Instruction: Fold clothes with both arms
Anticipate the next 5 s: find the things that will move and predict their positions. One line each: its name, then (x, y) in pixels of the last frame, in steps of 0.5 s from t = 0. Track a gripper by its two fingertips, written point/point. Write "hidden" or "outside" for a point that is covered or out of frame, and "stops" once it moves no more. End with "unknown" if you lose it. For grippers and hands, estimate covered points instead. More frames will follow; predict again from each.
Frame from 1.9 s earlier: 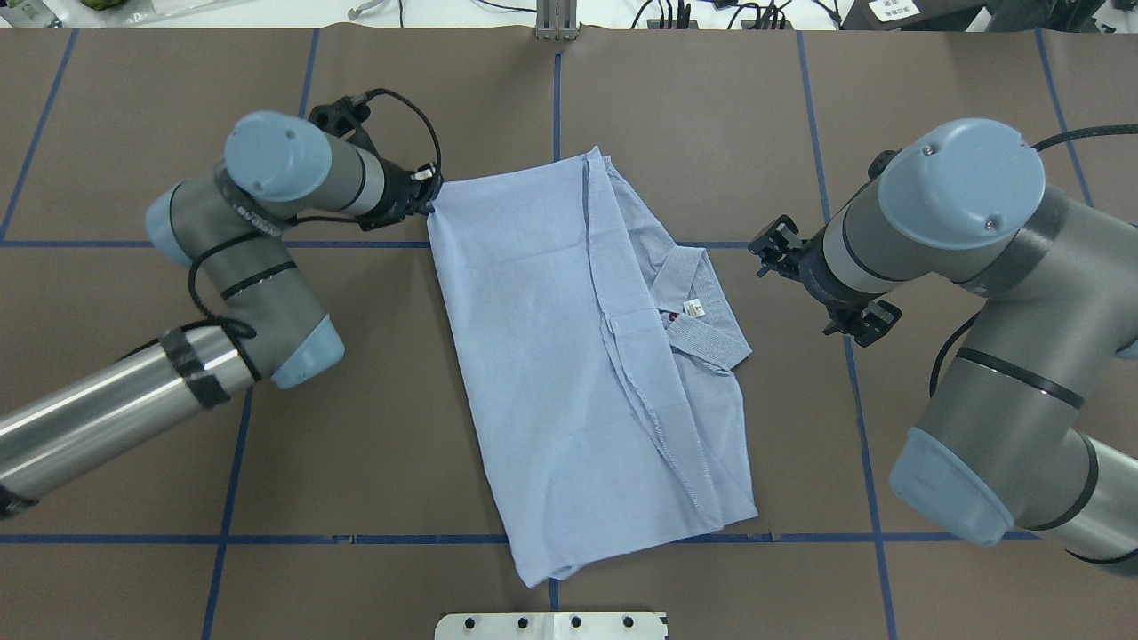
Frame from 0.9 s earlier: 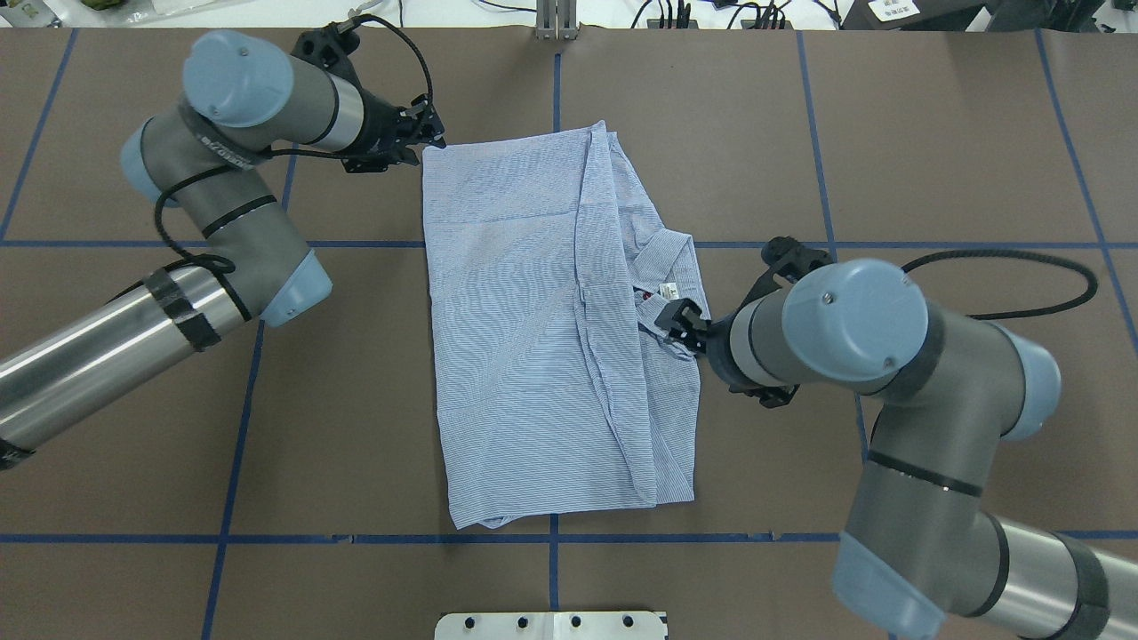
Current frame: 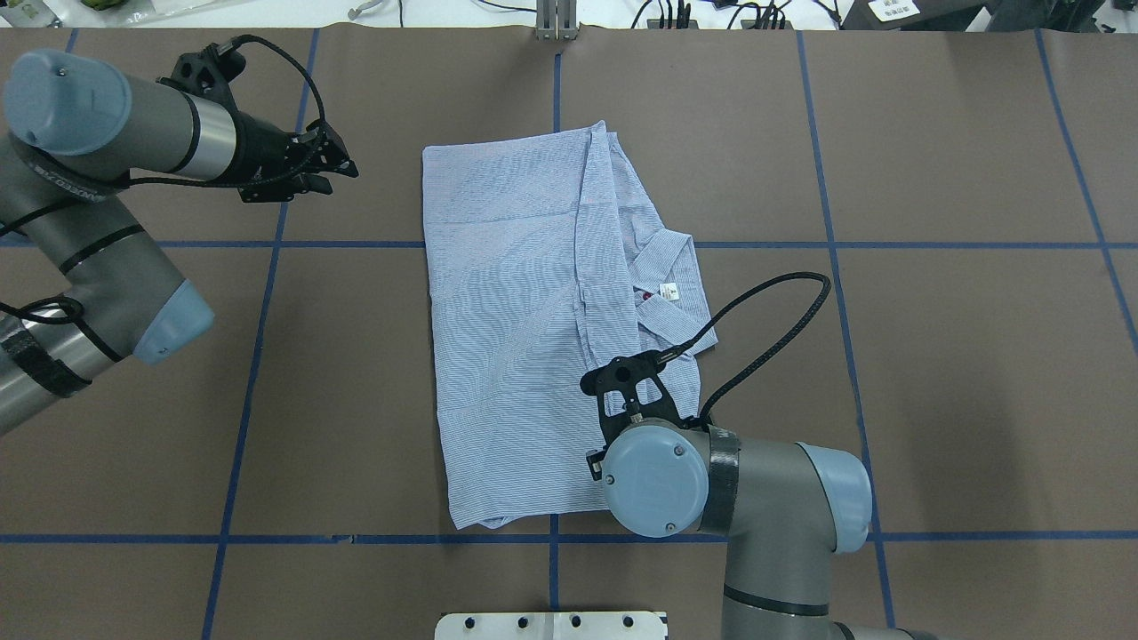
robot's right gripper: (619, 450)/(684, 427) (622, 457)/(685, 430) (625, 462)/(687, 435) (640, 444)/(702, 416) (680, 433)/(743, 406) (705, 434)/(770, 410) (732, 438)/(800, 416) (674, 432)/(745, 444) (651, 431)/(704, 479) (659, 430)/(700, 486) (660, 437)/(700, 491)

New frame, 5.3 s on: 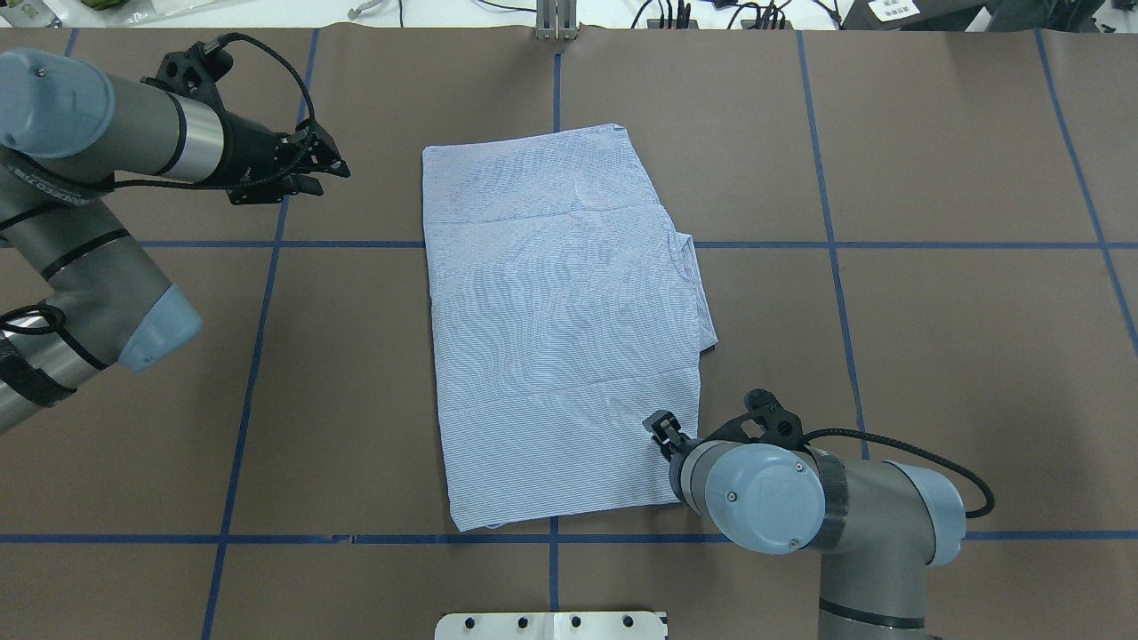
light blue striped shirt: (560, 331) (560, 331) (560, 331) (562, 335) (565, 340) (567, 345) (567, 345) (567, 345) (567, 345) (572, 351) (581, 368)
robot's left gripper: (322, 188)/(347, 171) (322, 188)/(347, 171) (323, 187)/(347, 171) (324, 188)/(348, 170) (375, 276)/(398, 255) (429, 431)/(452, 408) (446, 533)/(469, 509) (450, 548)/(472, 527) (464, 533)/(465, 532) (461, 526)/(462, 526) (459, 520)/(459, 520)
robot's right gripper: (660, 441)/(699, 493) (662, 448)/(695, 493) (673, 466)/(681, 477) (671, 469)/(672, 471) (679, 474)/(681, 476) (681, 486)/(682, 488) (679, 487)/(681, 489) (678, 486)/(680, 489) (678, 486)/(680, 488) (673, 493)/(675, 495) (698, 483)/(700, 486)

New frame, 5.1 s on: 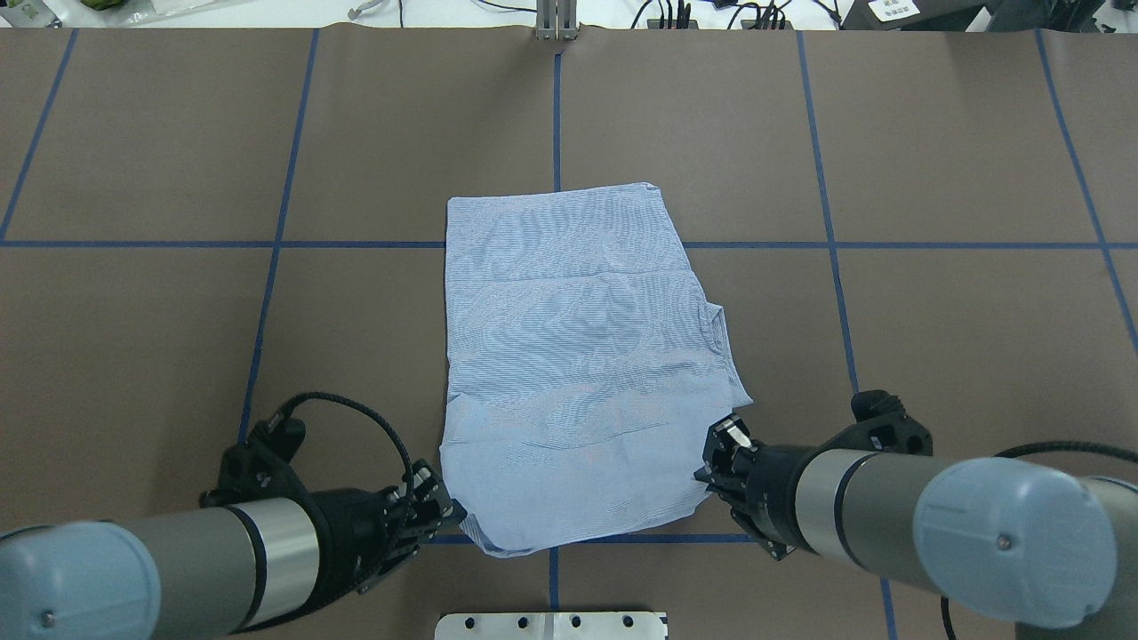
light blue striped shirt: (581, 370) (579, 337) (577, 304) (572, 289) (559, 273) stops
robot's left gripper: (458, 510)/(459, 510) (450, 353)/(450, 352) (436, 250)/(436, 249) (446, 203)/(446, 203) (442, 188)/(443, 187) (393, 146)/(419, 121) (321, 135)/(373, 105) (177, 131)/(235, 131) outside/(34, 158) outside outside
robot's right gripper: (701, 476)/(703, 478) (713, 352)/(714, 355) (678, 265)/(679, 268) (663, 225)/(664, 228) (635, 192)/(647, 211) (660, 113)/(699, 159) (746, 102)/(794, 142) (908, 103)/(969, 122) (1069, 163)/outside (1132, 202)/outside outside

